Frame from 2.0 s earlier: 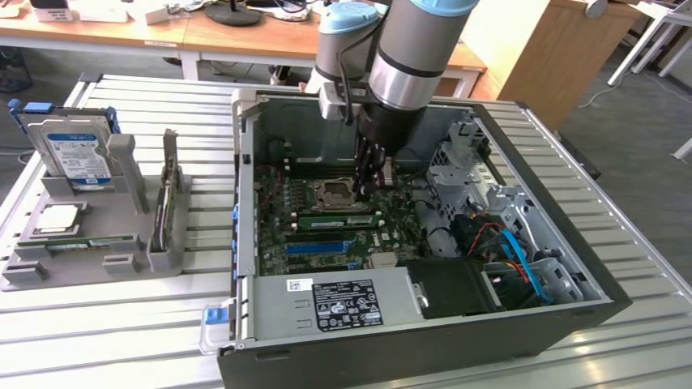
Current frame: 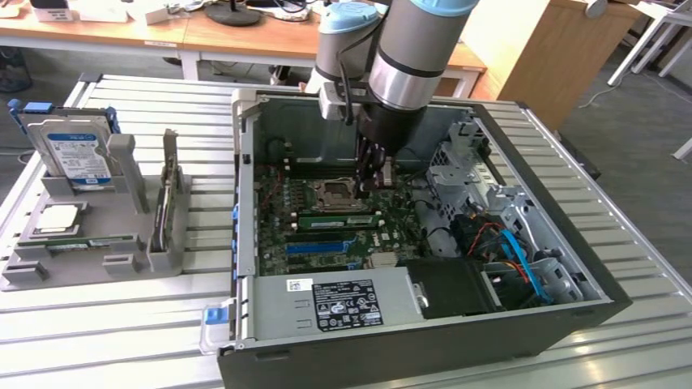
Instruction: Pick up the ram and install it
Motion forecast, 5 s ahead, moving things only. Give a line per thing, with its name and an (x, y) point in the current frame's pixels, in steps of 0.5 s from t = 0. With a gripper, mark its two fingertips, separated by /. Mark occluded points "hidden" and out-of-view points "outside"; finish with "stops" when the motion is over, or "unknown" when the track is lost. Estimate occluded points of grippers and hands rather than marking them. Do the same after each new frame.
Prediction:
black robot gripper: (358, 200)/(360, 197) (362, 199)/(364, 195) (365, 197)/(368, 194) (370, 196)/(372, 193) (376, 196)/(378, 192) (379, 196)/(381, 193) stops

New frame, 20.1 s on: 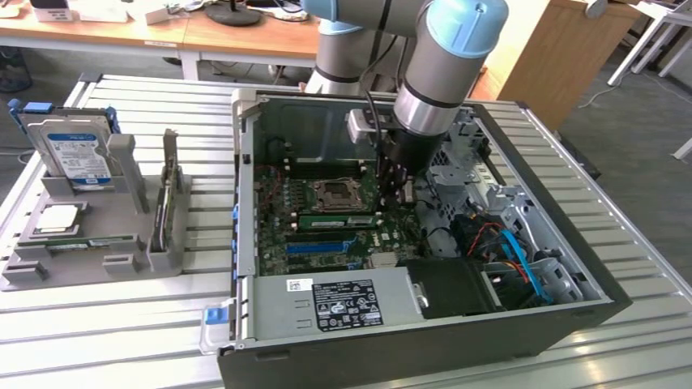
black robot gripper: (382, 210)/(384, 206) (380, 210)/(382, 206) (376, 210)/(378, 207) (369, 210)/(371, 207) (362, 210)/(364, 207) (355, 211)/(357, 207) (349, 210)/(351, 207) (342, 210)/(344, 207) (337, 210)/(339, 206) (333, 210)/(335, 206) (329, 210)/(331, 206)

